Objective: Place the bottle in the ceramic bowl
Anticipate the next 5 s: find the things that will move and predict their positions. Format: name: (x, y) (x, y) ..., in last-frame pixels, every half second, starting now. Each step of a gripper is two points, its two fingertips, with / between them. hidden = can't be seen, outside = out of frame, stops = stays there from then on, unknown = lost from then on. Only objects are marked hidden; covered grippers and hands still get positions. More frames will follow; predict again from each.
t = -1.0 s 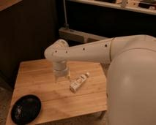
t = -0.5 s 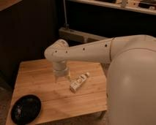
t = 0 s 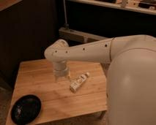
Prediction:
small white labelled bottle: (79, 83) (79, 83) (79, 83) (79, 83) (79, 83) (79, 83) (79, 83) (78, 82) (76, 82) (70, 81) (57, 80)
robot's right gripper: (55, 82)/(70, 80) (55, 82)/(70, 80) (55, 82)/(70, 80) (59, 75)/(74, 75) (73, 69)/(86, 72) (75, 73)/(88, 79) (73, 76)/(85, 82) (71, 79)/(82, 85) (71, 80)/(80, 86) (68, 83)/(70, 83) (58, 81)/(59, 81)

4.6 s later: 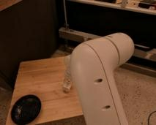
small white labelled bottle: (68, 81) (54, 80) (40, 80) (28, 81) (20, 91) (12, 104) (14, 106) (16, 109) (20, 112) (24, 113) (24, 113)
robot's right gripper: (67, 83)/(68, 83) (54, 80)/(56, 80) (34, 83)/(35, 82) (31, 84)/(32, 83) (22, 95)/(23, 94) (14, 108)/(15, 107) (12, 114)/(19, 108) (5, 121)/(25, 105) (6, 122)/(26, 106) stops

